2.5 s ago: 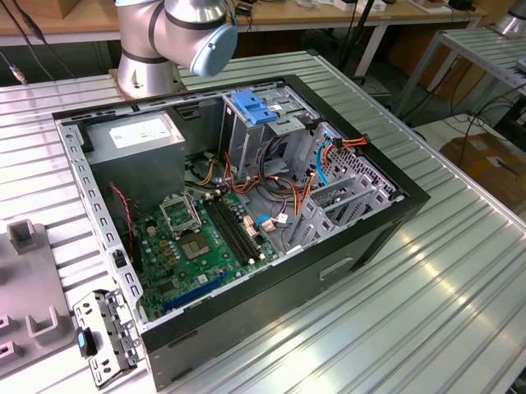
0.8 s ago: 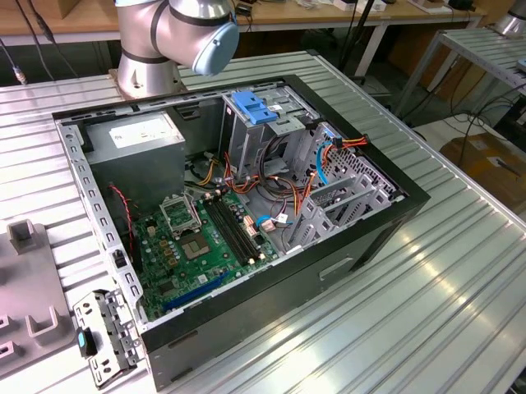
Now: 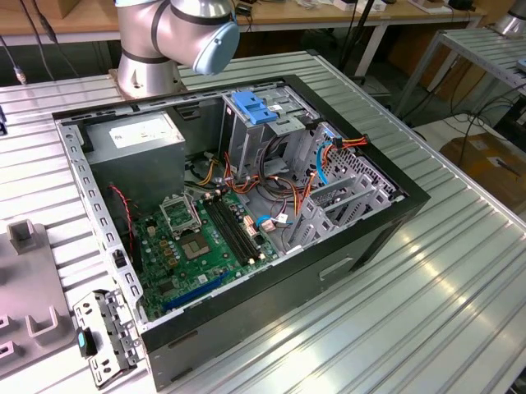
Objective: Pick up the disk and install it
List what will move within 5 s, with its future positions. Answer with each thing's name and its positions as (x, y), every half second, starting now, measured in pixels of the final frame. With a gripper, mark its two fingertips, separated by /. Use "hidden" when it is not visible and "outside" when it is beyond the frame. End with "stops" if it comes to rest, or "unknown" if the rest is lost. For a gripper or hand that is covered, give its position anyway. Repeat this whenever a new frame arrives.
hard disk in blue caddy: (0, 111) (0, 101) (0, 96) (0, 92) (2, 81) (8, 76) (15, 74) (24, 77) (31, 79) (38, 81) (49, 81)
gripper: outside outside outside outside outside outside outside outside outside outside outside/(1, 69)

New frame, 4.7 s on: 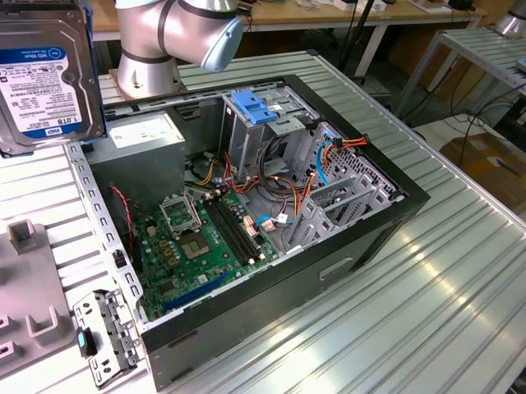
hard disk in blue caddy: (41, 81) (54, 80) (67, 79) (80, 79) (92, 78) (105, 77) (117, 76) (130, 75) (142, 75) (154, 74) (166, 74)
gripper: outside (3, 52)/(8, 69) (21, 52)/(26, 69) (38, 52)/(45, 68) (54, 51)/(60, 67) (69, 51)/(76, 66) (84, 51)/(91, 66) (101, 51)/(109, 65) (114, 51)/(123, 65) (126, 51)/(134, 64) (138, 51)/(147, 65)

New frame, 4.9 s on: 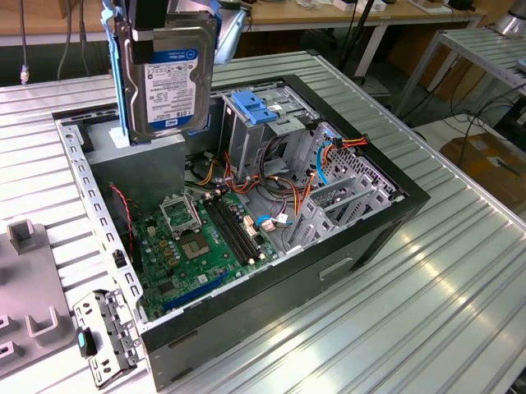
hard disk in blue caddy: (164, 74) (174, 75) (184, 75) (189, 76) (189, 76) (190, 77) (192, 80) (196, 85) (201, 91) (206, 97) (210, 103)
gripper: (135, 51)/(144, 64) (149, 52)/(159, 66) (158, 53)/(167, 67) (159, 53)/(169, 67) (159, 53)/(169, 66) (159, 53)/(169, 67) (162, 57)/(172, 70) (166, 62)/(176, 76) (171, 68)/(181, 82) (176, 75)/(187, 90) (180, 81)/(192, 96)

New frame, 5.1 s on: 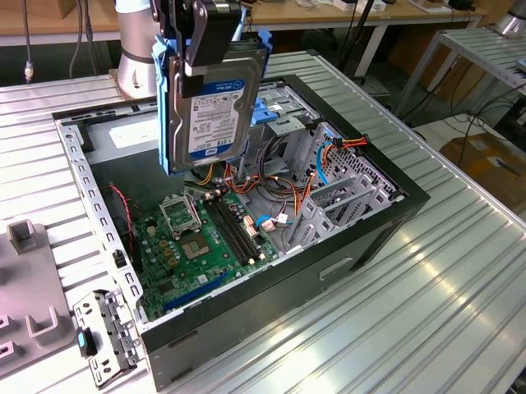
hard disk in blue caddy: (211, 104) (216, 104) (226, 103) (245, 99) (254, 98) (258, 97) (258, 97) (260, 99) (266, 106) (279, 110) (290, 116)
gripper: (181, 81)/(192, 97) (185, 81)/(196, 97) (199, 79)/(210, 94) (216, 76)/(228, 90) (230, 74)/(243, 88) (232, 73)/(244, 87) (232, 73)/(244, 87) (233, 75)/(246, 89) (241, 83)/(254, 98) (253, 88)/(267, 103) (267, 89)/(281, 104)

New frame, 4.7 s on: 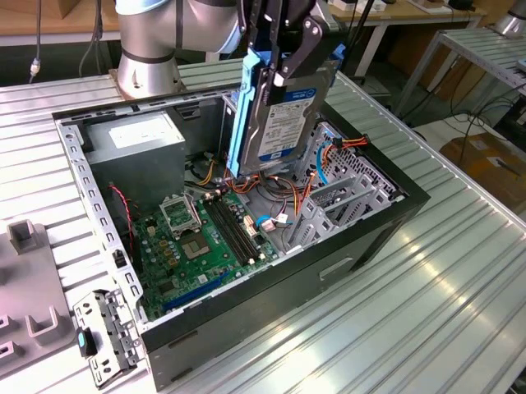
hard disk in blue caddy: (284, 112) (293, 118) (304, 124) (318, 129) (333, 135) (343, 132) (349, 131) (350, 130) (352, 130) stops
gripper: (259, 88)/(273, 103) (270, 93)/(284, 108) (281, 105)/(296, 121) (294, 112)/(310, 128) (313, 111)/(329, 128) (328, 109)/(345, 125) (334, 108)/(350, 124) (334, 108)/(350, 124) (334, 108)/(351, 123) (337, 107)/(353, 123) (340, 107)/(356, 122)

